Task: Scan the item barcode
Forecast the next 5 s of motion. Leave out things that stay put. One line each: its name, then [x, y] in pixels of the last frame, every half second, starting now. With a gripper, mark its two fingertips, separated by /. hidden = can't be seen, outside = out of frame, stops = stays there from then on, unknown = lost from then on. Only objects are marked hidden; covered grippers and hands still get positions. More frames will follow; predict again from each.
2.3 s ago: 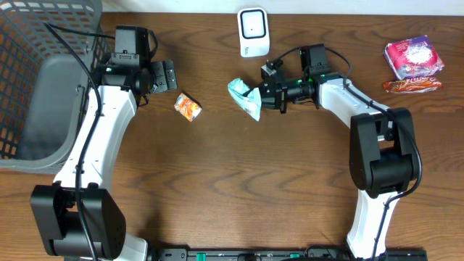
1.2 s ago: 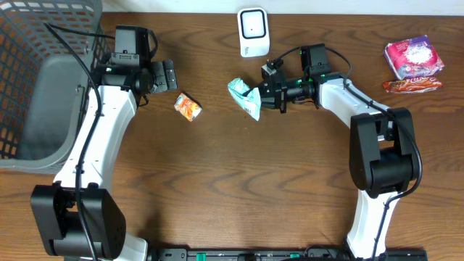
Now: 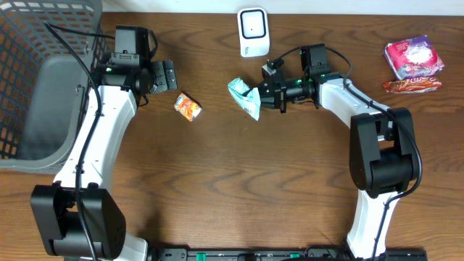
mint green packet: [245, 99] [247, 79] [250, 60] [252, 43] [257, 32] [261, 20] hidden hidden [433, 91] [424, 99] [423, 102]
right gripper: [244, 94]/[246, 98] [245, 78]/[249, 81] [247, 62]/[251, 64] [249, 48]/[253, 49] [253, 39]/[257, 39] [257, 30]/[261, 30] [285, 26]/[289, 26] [338, 23]/[342, 23] [410, 74]/[415, 76] [418, 93]/[423, 96] [413, 87]/[426, 101]

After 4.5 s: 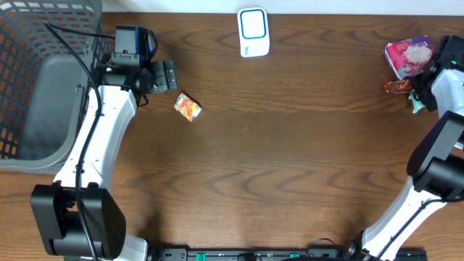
small orange packet: [188, 107] [188, 107] [188, 107] [188, 107] [188, 107] [188, 107] [188, 107] [186, 108] [193, 104] [201, 100] [202, 100]
right gripper: [418, 93]/[423, 96] [413, 87]/[426, 101] [402, 48]/[423, 67] [329, 31]/[343, 44] [240, 56]/[247, 64] [194, 85]/[202, 94] [187, 97]/[195, 105] [184, 104]/[190, 109] [199, 102]/[202, 107] [214, 95]/[216, 101] [205, 86]/[211, 95]

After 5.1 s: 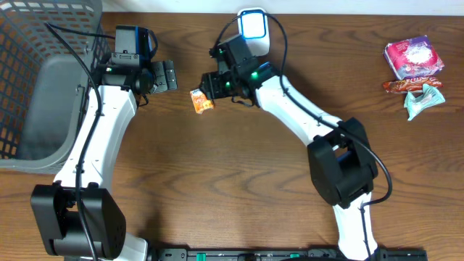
small orange packet: [202, 100] [202, 99] [221, 94] hidden hidden hidden hidden [247, 101] stops
right gripper: [200, 87]/[207, 97] [204, 98]/[206, 104] [219, 93]/[223, 97] [244, 93]/[247, 89] [238, 100]/[247, 84] [228, 109]/[239, 82] [228, 99]/[238, 75] [244, 83]/[266, 86] [242, 91]/[261, 93] [240, 98]/[256, 100] [242, 100]/[256, 101]

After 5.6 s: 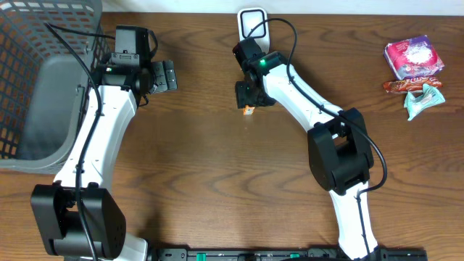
small orange packet: [249, 102] [260, 102] hidden hidden hidden [252, 102] [252, 102] [252, 102] [252, 101] [261, 87] [269, 74]
right gripper: [244, 102]/[254, 102] [255, 102]/[263, 102] [251, 91]/[259, 81] [244, 102]/[257, 80] [229, 102]/[253, 86] [237, 80]/[260, 77] [256, 82]/[270, 83] [253, 92]/[264, 99] [254, 99]/[258, 103] [264, 88]/[266, 91] [272, 76]/[275, 79]

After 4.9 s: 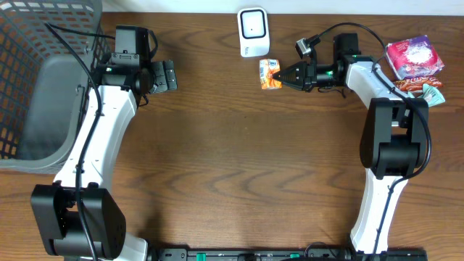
small orange packet: [270, 74] [266, 76] [266, 76] [265, 77] [265, 78] [258, 83] hidden hidden hidden hidden [428, 86]
right gripper: [273, 75]/[276, 78] [269, 77]/[272, 80] [268, 77]/[271, 80] [268, 78]/[270, 81] [268, 79]/[270, 82] [261, 83]/[264, 86] [251, 25]/[255, 26] [287, 27]/[291, 28] [323, 28]/[328, 29] [360, 29]/[364, 30] [423, 78]/[428, 81]

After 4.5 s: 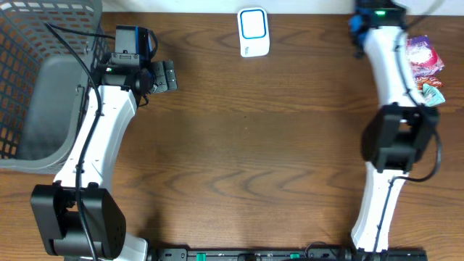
right gripper: [360, 29]/[364, 30] [423, 78]/[428, 81] [416, 84]/[424, 87] [429, 52]/[451, 81] [404, 58]/[431, 79] [378, 64]/[411, 78] [358, 72]/[395, 80] [355, 92]/[392, 100] [353, 111]/[390, 120] [351, 128]/[388, 137] [350, 131]/[387, 140]

